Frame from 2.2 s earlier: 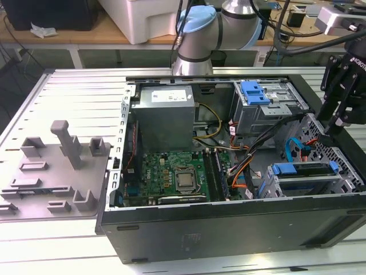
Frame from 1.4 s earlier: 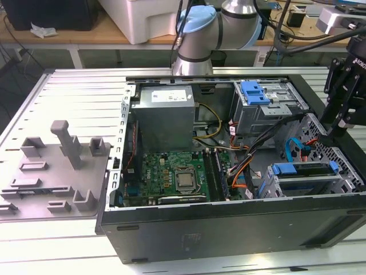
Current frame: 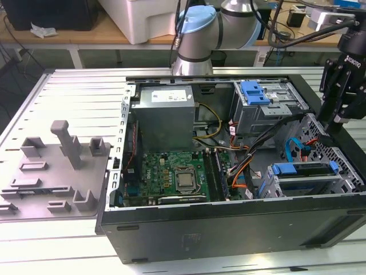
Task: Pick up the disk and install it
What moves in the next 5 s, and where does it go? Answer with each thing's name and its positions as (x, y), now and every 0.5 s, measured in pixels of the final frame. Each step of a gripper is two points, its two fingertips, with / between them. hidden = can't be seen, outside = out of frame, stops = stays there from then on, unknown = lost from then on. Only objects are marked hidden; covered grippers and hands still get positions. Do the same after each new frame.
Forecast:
gripper: (324, 119)/(332, 130) (325, 120)/(333, 130) (321, 121)/(329, 131) (320, 120)/(327, 129) (323, 121)/(331, 130) (324, 122)/(331, 131) (324, 124)/(331, 133) (325, 127)/(333, 136) (324, 128)/(332, 137) (323, 129)/(331, 138) (326, 136)/(333, 142)

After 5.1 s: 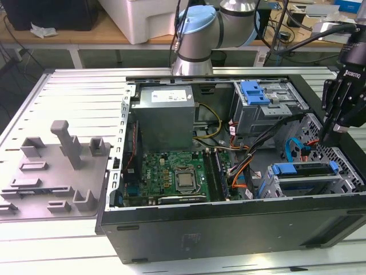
black SATA power connector: (327, 143) (327, 142) (326, 142) (325, 141) (324, 141) (324, 141) (324, 142) (323, 142) (321, 142) (319, 144) (319, 146)
gripper: (327, 137)/(332, 141) (326, 137)/(331, 141) (324, 136)/(329, 140) (323, 136)/(328, 140) (323, 136)/(327, 140) (324, 137)/(326, 139) (324, 137)/(326, 139) (324, 138)/(325, 139) (321, 138)/(323, 139) (320, 138)/(322, 140) (320, 141)/(321, 143)

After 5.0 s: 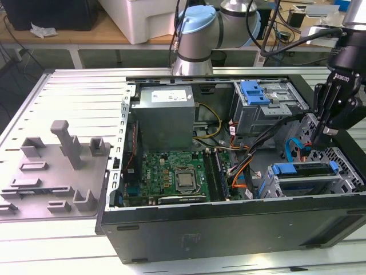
black SATA power connector: (319, 146) (319, 147) (319, 148) (319, 149) (319, 149) (319, 150) (318, 149) (317, 148) (317, 149) (317, 151) (316, 153)
gripper: (320, 141)/(321, 143) (320, 143)/(322, 145) (320, 143)/(322, 144) (320, 143)/(322, 145) (321, 144)/(322, 146) (321, 145)/(323, 147) (320, 144)/(322, 146) (319, 143)/(321, 145) (317, 144)/(319, 146) (316, 147)/(318, 149) (316, 149)/(318, 151)

